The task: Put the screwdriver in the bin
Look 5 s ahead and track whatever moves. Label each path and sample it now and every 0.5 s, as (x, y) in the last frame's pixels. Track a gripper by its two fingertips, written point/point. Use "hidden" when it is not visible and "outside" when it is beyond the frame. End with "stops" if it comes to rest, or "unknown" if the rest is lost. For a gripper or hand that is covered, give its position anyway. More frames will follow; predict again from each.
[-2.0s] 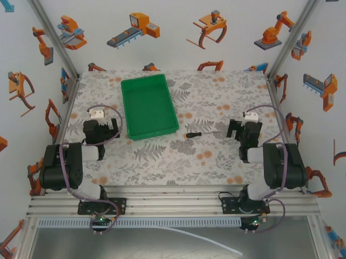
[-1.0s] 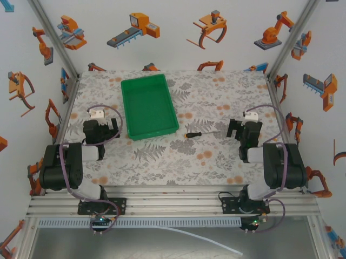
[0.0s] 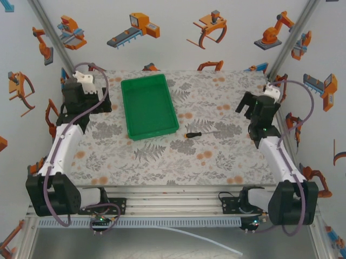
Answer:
left gripper: (104, 88)/(77, 91) (107, 96)/(80, 98) (109, 100)/(81, 101) stops
right gripper: (238, 112)/(264, 124) (211, 118)/(238, 131) (193, 122)/(219, 135) (186, 126)/(210, 137) (185, 129)/(207, 139) (186, 131)/(206, 139) (187, 131)/(204, 138) (189, 132)/(203, 137) (191, 133)/(201, 137) (193, 134)/(201, 137) (194, 133)/(202, 135)

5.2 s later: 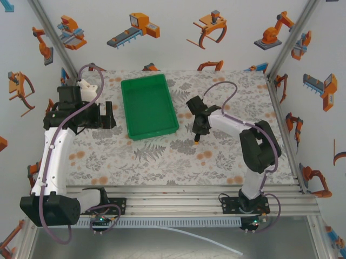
black and orange screwdriver: (200, 129) (196, 112) (168, 105) (156, 111) (154, 115) stops
left gripper: (108, 102)/(81, 103) (110, 106)/(82, 106) (112, 111)/(84, 110) (112, 112)/(84, 110) (112, 112)/(84, 110) (112, 111)/(84, 110) (112, 111)/(84, 109) (109, 109)/(82, 109) (103, 105)/(76, 110) (101, 112)/(76, 118) (105, 120)/(82, 127)
right gripper: (195, 133)/(202, 134) (192, 115)/(198, 116) (166, 108)/(172, 108) (154, 114)/(160, 114) (152, 118)/(158, 118) (151, 118)/(159, 118) (150, 117)/(161, 116) (157, 113)/(175, 111) (176, 108)/(205, 104) (210, 128)/(239, 127) (226, 136)/(254, 139)

